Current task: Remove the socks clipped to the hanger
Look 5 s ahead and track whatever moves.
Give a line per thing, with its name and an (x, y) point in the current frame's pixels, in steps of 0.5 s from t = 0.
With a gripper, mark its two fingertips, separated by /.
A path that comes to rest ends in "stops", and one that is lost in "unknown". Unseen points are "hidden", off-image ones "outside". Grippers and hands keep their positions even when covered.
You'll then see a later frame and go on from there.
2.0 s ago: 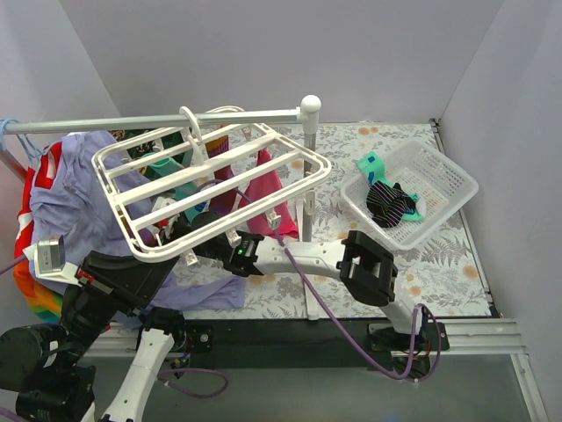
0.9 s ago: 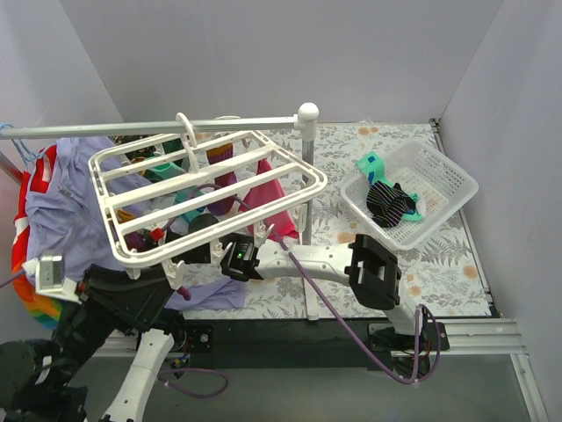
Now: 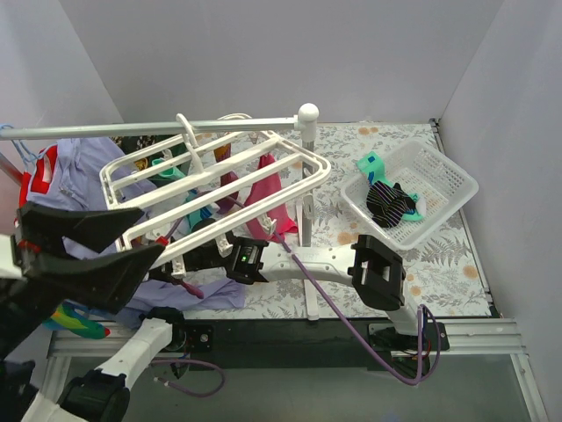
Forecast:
white clip hanger: (204, 182) (205, 180) (203, 176) (203, 174) (203, 173) (199, 171) (189, 170) (178, 169) stops
maroon striped sock with orange cuff: (162, 264) (176, 265) (170, 253) (157, 242) (155, 244) (156, 248) (153, 252) (147, 258) (144, 259) stops
teal sock with blue pattern: (183, 192) (180, 189) (175, 184) (177, 183) (177, 181) (175, 182) (160, 183) (141, 184) (132, 185) stops
robot's left gripper: (142, 212)/(160, 243) (180, 217)/(191, 237) (183, 221)/(192, 242) (184, 225)/(193, 244) (185, 228)/(192, 244) (187, 232)/(194, 246) (189, 240)/(194, 254) (198, 237)/(200, 251) (201, 239)/(202, 253) stops
robot's right gripper: (136, 276)/(136, 275) (155, 292)/(159, 263) (232, 291)/(245, 262) (297, 207)/(316, 188) (298, 201)/(312, 186) (289, 182)/(294, 175) (273, 162)/(273, 162) (263, 183)/(276, 167) (285, 244)/(296, 211) (232, 276)/(241, 237) (215, 247)/(222, 226)

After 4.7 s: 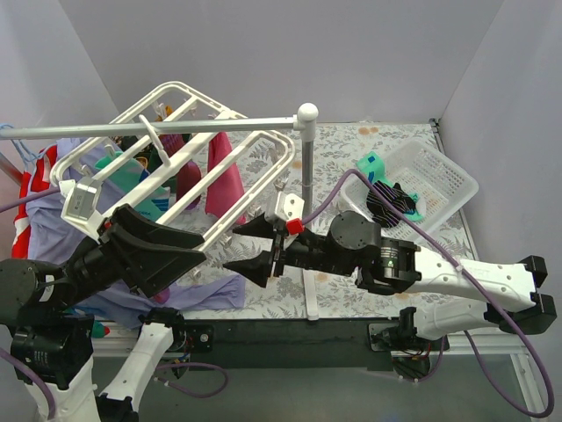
white clip hanger: (174, 169) (174, 169) (173, 170) (169, 171) (179, 165) (183, 163) (183, 163) (183, 163) (182, 158) (183, 155) (186, 155)
maroon striped sock with orange cuff: (145, 266) (141, 262) (134, 260) (161, 273) (187, 275) (184, 279) (184, 272) (188, 278) (210, 271) (215, 268) (206, 272)
teal sock with blue pattern: (133, 185) (133, 185) (129, 194) (114, 226) (123, 247) (127, 251) (127, 251) (127, 251) (138, 259) (150, 263) (154, 260)
robot's left gripper: (202, 239)/(204, 252) (202, 239)/(204, 253) (187, 242)/(190, 263) (180, 237)/(188, 254) (194, 233)/(201, 244) (195, 233)/(202, 244) (196, 232)/(202, 243) (196, 233)/(202, 244) (185, 246)/(192, 263) (192, 241)/(200, 249) (192, 240)/(201, 246)
robot's right gripper: (222, 265)/(232, 233) (214, 240)/(218, 229) (236, 213)/(239, 207) (266, 184)/(268, 179) (275, 209)/(286, 186) (283, 268)/(284, 227) (239, 237)/(251, 202) (243, 205)/(246, 199) (258, 182)/(262, 176) (258, 193)/(267, 176) (255, 289)/(255, 251)

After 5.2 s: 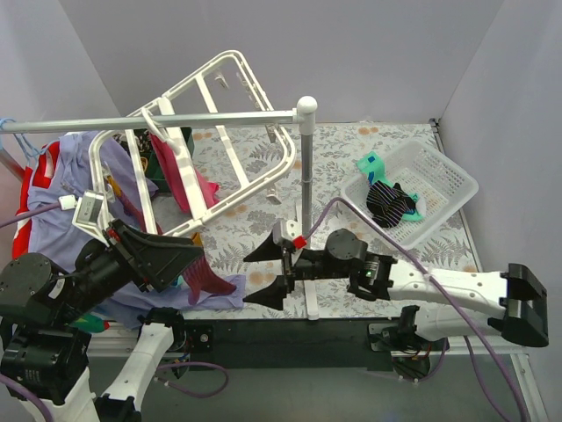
white clip hanger: (187, 156) (184, 158) (185, 160) (185, 162) (182, 165) (180, 177) (182, 175) (183, 170) stops
maroon striped sock with orange cuff: (204, 273) (195, 275) (195, 280) (186, 278) (185, 274) (204, 283) (213, 287) (221, 284) (220, 282) (220, 280) (235, 272)
teal sock with blue pattern: (154, 259) (140, 255) (139, 251) (137, 249) (133, 248) (130, 249) (132, 251) (134, 249) (133, 247) stops
robot's left gripper: (192, 240)/(201, 247) (191, 244)/(199, 251) (190, 244)/(199, 251) (190, 245)/(198, 253) (188, 253)/(195, 261) (186, 269)/(193, 279) (172, 296)/(177, 306) (177, 274)/(185, 276) (160, 247)/(165, 244) (158, 238)/(159, 236) (160, 237)/(160, 236)
robot's right gripper: (242, 297)/(243, 261) (201, 287)/(201, 263) (190, 299)/(187, 283) (171, 294)/(174, 273) (174, 282)/(174, 282) (208, 306)/(208, 306) (222, 312)/(222, 312) (234, 310)/(234, 310) (233, 309)/(233, 309) (229, 310)/(229, 310) (250, 277)/(250, 277)

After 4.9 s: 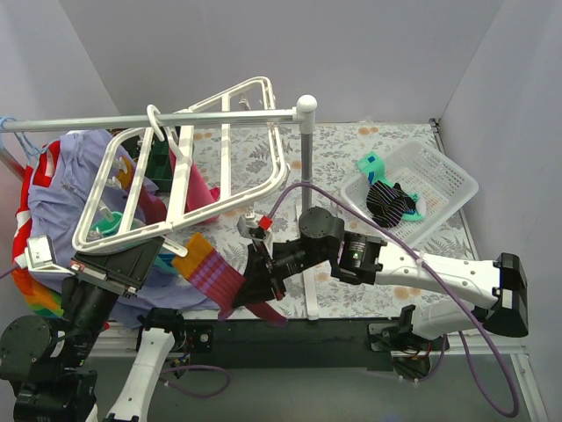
white clip hanger: (182, 168) (182, 171) (183, 171) (185, 169) (185, 169) (185, 169) (185, 170) (187, 177) (195, 182) (201, 185) (203, 182)
maroon striped sock with orange cuff: (223, 280) (345, 199) (393, 202) stops
teal sock with blue pattern: (133, 243) (133, 244) (133, 246) (133, 245) (133, 245) (133, 245) (130, 247) (133, 256) (152, 281) (188, 302) (195, 285)
robot's left gripper: (159, 236)/(160, 236) (160, 240)/(160, 239) (163, 240)/(164, 240) (166, 238)/(167, 238) (167, 238)/(167, 238) (167, 239)/(167, 239) (168, 241)/(168, 241) (180, 256)/(183, 265) (159, 338)/(160, 399) (126, 314)/(132, 341) (115, 279)/(116, 277)
robot's right gripper: (231, 302)/(231, 302) (332, 196)/(332, 196) (385, 170)/(409, 171) (337, 211)/(363, 204) (281, 300)/(296, 274) (190, 275)/(204, 244) (145, 270)/(152, 245) (150, 286)/(150, 286) (174, 308)/(174, 308) (208, 309)/(208, 309) (218, 296)/(218, 296)

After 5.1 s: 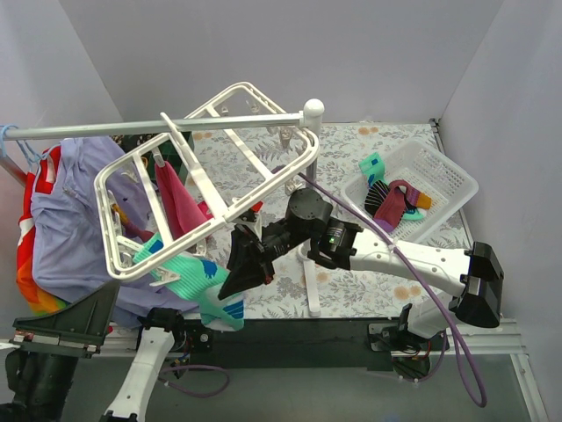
teal sock with blue pattern: (195, 283) (199, 285) (202, 282) (205, 283) (205, 283) (206, 284) (212, 287) (224, 283) (257, 266) (328, 232) (380, 188)
robot's left gripper: (115, 279)/(116, 277) (97, 282)/(92, 276) (128, 250)/(125, 240) (126, 252)/(122, 246) (133, 255)/(127, 246) (137, 243)/(132, 235) (139, 230)/(138, 228) (139, 230)/(138, 228) (135, 231)/(135, 229) (133, 231)/(133, 229) (131, 229)/(131, 228)
robot's right gripper: (218, 296)/(218, 296) (222, 289)/(222, 289) (224, 291)/(224, 291) (227, 292)/(227, 291) (227, 292)/(227, 292) (228, 292)/(227, 292) (230, 295)/(229, 295) (235, 296)/(235, 296) (275, 284)/(275, 283) (348, 205)/(348, 205) (408, 146)/(408, 146)

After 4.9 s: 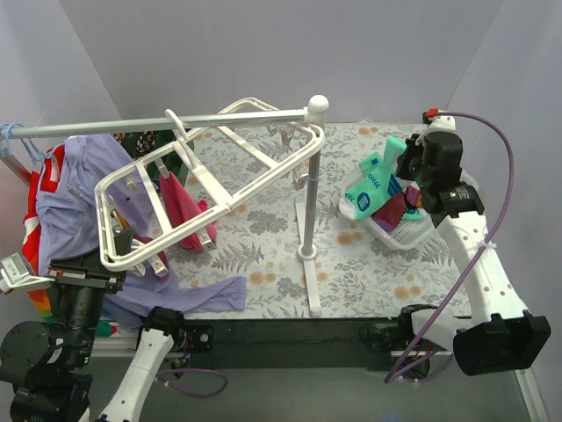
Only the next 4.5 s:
teal sock with blue pattern: (373, 185) (404, 197) (419, 203) stops
robot's left gripper: (131, 230)/(131, 229) (132, 228)/(131, 227) (130, 226)/(130, 225) (128, 227)/(128, 226) (128, 227)/(128, 226) (125, 228)/(125, 228) (114, 231)/(115, 232) (115, 223)/(117, 223) (117, 225)/(119, 225) (124, 223)/(125, 222)
robot's right gripper: (399, 159)/(400, 159) (405, 144)/(429, 147) (357, 173)/(386, 171) (346, 162)/(356, 154) (326, 157)/(327, 141) (308, 147)/(306, 136) (293, 148)/(293, 143) (290, 222)/(295, 205) (212, 296)/(221, 268) (146, 276)/(157, 243)

